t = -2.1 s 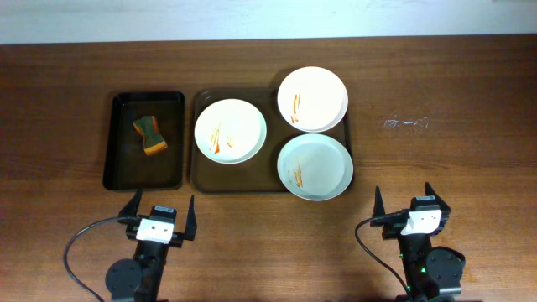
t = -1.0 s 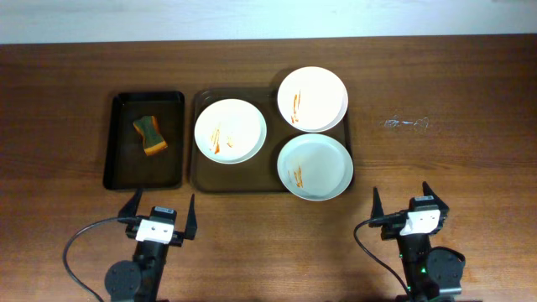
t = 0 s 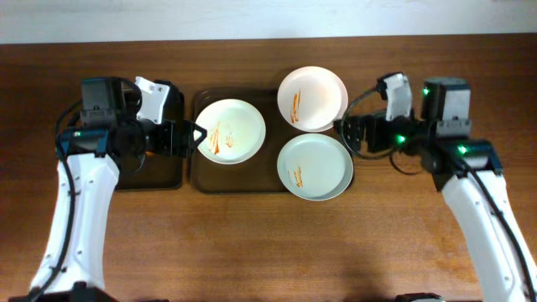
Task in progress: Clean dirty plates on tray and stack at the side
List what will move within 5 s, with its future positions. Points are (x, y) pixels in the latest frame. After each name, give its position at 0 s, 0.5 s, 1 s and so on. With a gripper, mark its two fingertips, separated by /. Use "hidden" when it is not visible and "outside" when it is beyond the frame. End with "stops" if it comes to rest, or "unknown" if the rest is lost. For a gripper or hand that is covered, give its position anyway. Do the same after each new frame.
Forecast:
green and orange sponge: (150, 135) (150, 135) (150, 135) (150, 135) (149, 132) (147, 126) (146, 119) (181, 106) (220, 127) (242, 138) (234, 143)
cream white plate: (230, 131) (231, 131) (232, 131) (233, 131) (233, 132) (233, 133) (232, 135) (240, 132) (243, 132) (243, 134) (242, 137)
robot's left gripper: (168, 125)/(204, 133) (117, 120)/(156, 110) (106, 125)/(149, 113) (109, 128)/(152, 116) (113, 127)/(154, 115) (138, 136)/(158, 131) (151, 130)/(151, 130) (166, 108)/(166, 108) (229, 131)/(229, 131) (241, 124)/(241, 124) (240, 144)/(240, 144)
robot's right gripper: (336, 125)/(369, 117) (266, 90)/(288, 89) (255, 129)/(262, 128) (265, 125)/(275, 125) (269, 130)/(271, 130) (270, 130)/(270, 130) (268, 131)/(269, 131) (276, 131)/(276, 131) stops

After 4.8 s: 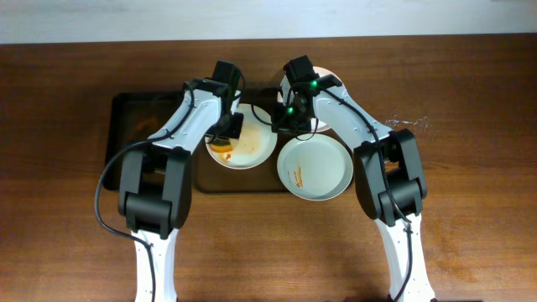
green and orange sponge: (224, 138) (234, 139) (235, 132) (235, 126) (231, 134) (227, 143) (230, 147) (234, 139) (239, 135) (234, 142) (244, 141)
robot's left gripper: (225, 137)/(225, 137) (255, 152)/(255, 152) (217, 126)/(217, 126) (233, 118)/(233, 118) (254, 145)/(254, 145) (221, 126)/(221, 126) (217, 150)/(217, 150) (244, 126)/(244, 126) (240, 137)/(240, 137) (224, 141)/(224, 141) (245, 147)/(245, 147)

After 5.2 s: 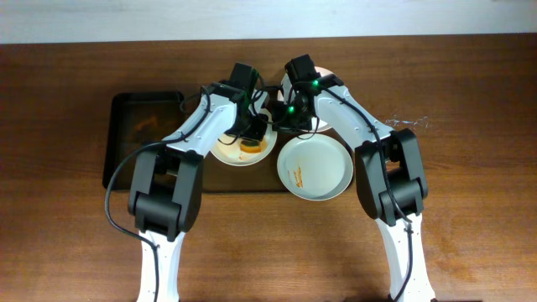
green and orange sponge: (252, 138) (224, 141) (216, 134) (208, 127) (201, 120) (195, 117) (192, 113) (191, 109) (189, 107) (194, 106) (203, 109)
cream white plate: (243, 134) (240, 133) hidden hidden hidden (274, 93) (311, 107) (394, 120) (406, 135) stops
robot's left gripper: (258, 136)/(258, 136) (218, 140)/(218, 140) (214, 116)/(214, 116) (200, 118)/(200, 118) (202, 115)/(202, 115) (198, 112)/(198, 112) (190, 110)/(190, 110) (191, 102)/(191, 102) (185, 99)/(185, 99) (201, 102)/(201, 102) (204, 103)/(204, 103)
robot's right gripper: (274, 130)/(274, 130) (273, 130)/(273, 130) (271, 132)/(274, 132) (271, 135)/(271, 135) (302, 100)/(302, 100) (296, 87)/(296, 87) (302, 118)/(302, 117) (462, 126)/(462, 126) (425, 153)/(438, 164) (353, 160)/(367, 163) (347, 182)/(348, 182)

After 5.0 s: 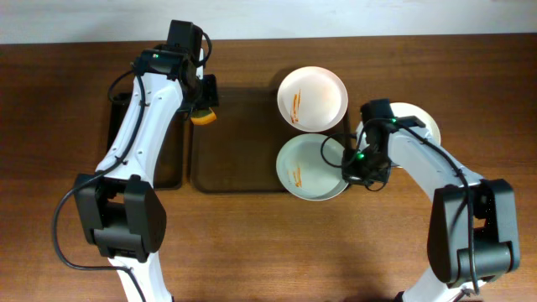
green and orange sponge: (203, 109) (203, 108) (203, 108) (211, 114) (222, 124) (230, 135) (234, 143) (235, 144) (226, 149) (229, 136) (239, 137)
pale blue plate: (314, 167) (286, 162) (259, 158) (249, 151) (244, 143) (243, 138) stops
robot's left gripper: (204, 103)/(204, 103) (204, 103)/(204, 103) (204, 101)/(204, 100) (204, 101)/(205, 100) (213, 119)/(213, 119) (231, 126)/(231, 126) (227, 132)/(227, 132) (236, 127)/(236, 127) (240, 140)/(240, 140) (227, 153)/(227, 153) (229, 129)/(229, 129)
robot's right gripper: (347, 181)/(352, 182) (291, 156)/(291, 156) (285, 149)/(296, 145) (277, 158)/(277, 158) (272, 152)/(276, 153) (280, 139)/(280, 139) stops

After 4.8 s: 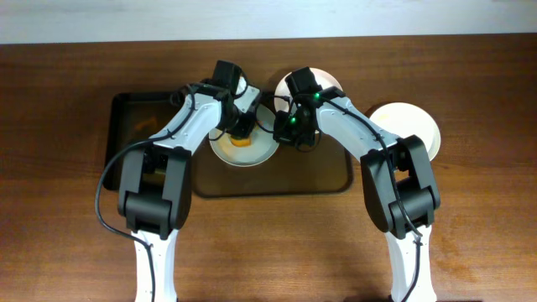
green and orange sponge: (241, 132) (237, 147) (204, 103) (200, 101) (197, 100) stops
pale blue plate: (244, 134) (243, 141) (246, 135) (252, 120) (267, 100) (362, 95) (400, 126) (404, 134) stops
pale pink plate: (309, 101) (309, 101) (309, 101) (309, 101) (309, 101) (309, 101) (309, 101) (293, 115) (274, 134) (262, 145) (261, 143)
robot's left gripper: (248, 131)/(248, 131) (239, 152)/(239, 152) (203, 102)/(203, 102) (201, 98)/(201, 98) stops
robot's right gripper: (279, 142)/(279, 142) (279, 144)/(279, 144) (274, 142)/(275, 142) (296, 128)/(296, 128) (299, 102)/(300, 102) (354, 110)/(354, 110) (433, 138)/(445, 147) (334, 115)/(349, 123) (301, 149)/(316, 151) (275, 130)/(289, 120) (282, 145)/(299, 148)

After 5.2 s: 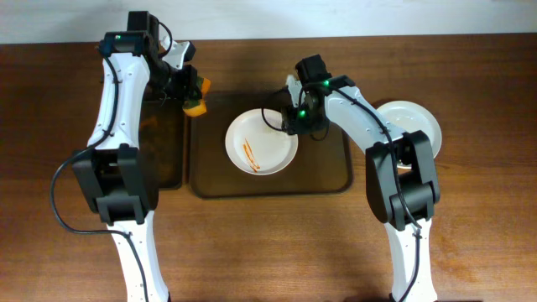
green and orange sponge: (196, 97) (200, 95) (231, 114) (247, 142) (250, 150) (248, 138) (268, 156) (258, 125) (248, 95) (232, 92) (216, 89)
pale pink plate: (261, 142) (268, 134) (265, 132) (266, 132) (266, 131) (266, 128) (265, 131) (266, 130) (268, 128) (280, 112) (291, 95)
robot's left gripper: (201, 96)/(201, 96) (202, 94)/(202, 94) (254, 121)/(254, 121) (255, 148)/(255, 148) (258, 141)/(258, 141) (245, 138)/(245, 138) (272, 160)/(272, 160) (242, 109)/(242, 109) (262, 97)/(262, 97) (214, 86)/(214, 86) (214, 86)/(214, 86)
robot's right gripper: (282, 130)/(298, 127) (298, 137)/(310, 140) (293, 135)/(293, 135) (300, 132)/(300, 133) (300, 133)/(300, 133) (300, 132)/(300, 133) (300, 133)/(300, 133) (297, 133)/(297, 133) (300, 134)/(302, 134) (302, 133)/(302, 133) (318, 87)/(318, 87)

